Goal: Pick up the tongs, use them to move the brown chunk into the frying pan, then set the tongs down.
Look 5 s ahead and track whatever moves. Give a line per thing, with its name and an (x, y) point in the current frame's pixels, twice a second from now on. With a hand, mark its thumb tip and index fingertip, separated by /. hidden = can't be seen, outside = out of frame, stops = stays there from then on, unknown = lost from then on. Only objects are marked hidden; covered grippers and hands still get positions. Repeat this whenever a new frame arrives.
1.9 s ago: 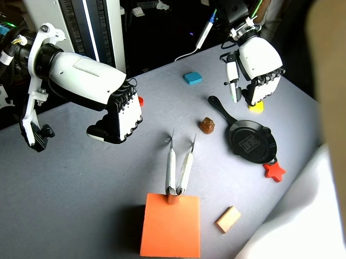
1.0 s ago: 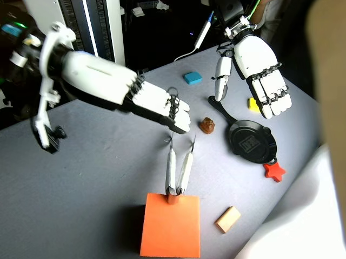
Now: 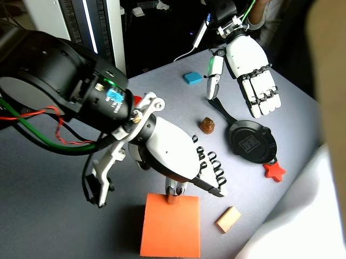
white and metal tongs: (180, 165) (180, 165) (180, 165) (180, 165) (177, 165) (179, 163) (181, 156) (181, 147) (189, 137) (195, 127) (196, 124)
left robot hand: (157, 166)/(208, 165) (155, 172)/(208, 170) (154, 175)/(206, 174) (156, 175)/(204, 174) (161, 173)/(196, 177) (168, 173)/(192, 180) (171, 168)/(189, 177) (173, 159)/(186, 169) (179, 147)/(193, 158) (184, 137)/(196, 147) (186, 133)/(197, 142)
right robot hand: (210, 99)/(256, 117) (211, 99)/(258, 117) (211, 98)/(258, 116) (216, 96)/(259, 111) (217, 95)/(261, 111) (219, 95)/(263, 111) (219, 96)/(263, 111) (218, 96)/(263, 111) (228, 97)/(274, 111) (238, 98)/(285, 110) (242, 98)/(289, 109)

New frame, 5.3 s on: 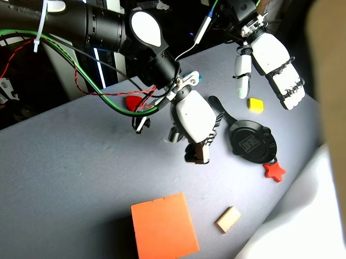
white and metal tongs: (196, 124) (195, 130) (196, 127) (194, 128) (193, 129) (191, 131) (190, 132) (189, 132) (187, 130) (187, 127) (203, 124)
brown chunk: hidden hidden hidden hidden hidden (207, 126) (207, 126) (207, 126) (207, 127) (210, 129) (228, 123)
left robot hand: (186, 133)/(197, 142) (184, 139)/(195, 148) (185, 137)/(198, 146) (184, 137)/(196, 147) (182, 138)/(195, 148) (180, 139)/(193, 149) (179, 140)/(190, 150) (179, 137)/(186, 148) (177, 130)/(176, 143) (178, 124)/(173, 138) (195, 123)/(191, 137)

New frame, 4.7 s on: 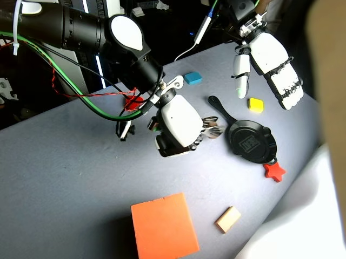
white and metal tongs: (188, 126) (213, 126) (232, 136) (232, 140) (232, 139) (233, 139) (232, 130) (196, 122) (178, 131) (173, 142) (169, 148)
brown chunk: (212, 129) (237, 123) (252, 131) (248, 136) hidden hidden (245, 142) stops
left robot hand: (180, 123)/(175, 138) (205, 125)/(201, 139) (224, 134)/(222, 151) (225, 139)/(224, 155) (225, 138)/(229, 155) (225, 138)/(233, 155) (222, 130)/(233, 147) (185, 118)/(201, 138) (167, 127)/(184, 149) (164, 139)/(183, 159) (159, 140)/(189, 162)
right robot hand: (241, 98)/(288, 109) (245, 98)/(291, 108) (247, 98)/(294, 108) (247, 98)/(294, 108) (246, 98)/(293, 108) (245, 98)/(292, 108) (245, 98)/(292, 108) (242, 98)/(288, 109) (228, 96)/(273, 110) (212, 92)/(255, 110) (205, 91)/(248, 109)

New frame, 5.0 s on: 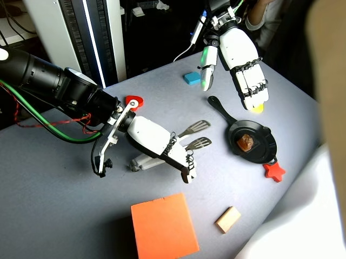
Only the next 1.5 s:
white and metal tongs: (169, 148) (168, 146) (166, 143) (164, 141)
left robot hand: (159, 140)/(189, 162) (146, 124)/(180, 144) (129, 110)/(155, 128) (119, 103)/(141, 119)
right robot hand: (205, 91)/(248, 109) (205, 90)/(250, 109) (209, 91)/(246, 110) (212, 92)/(243, 111)

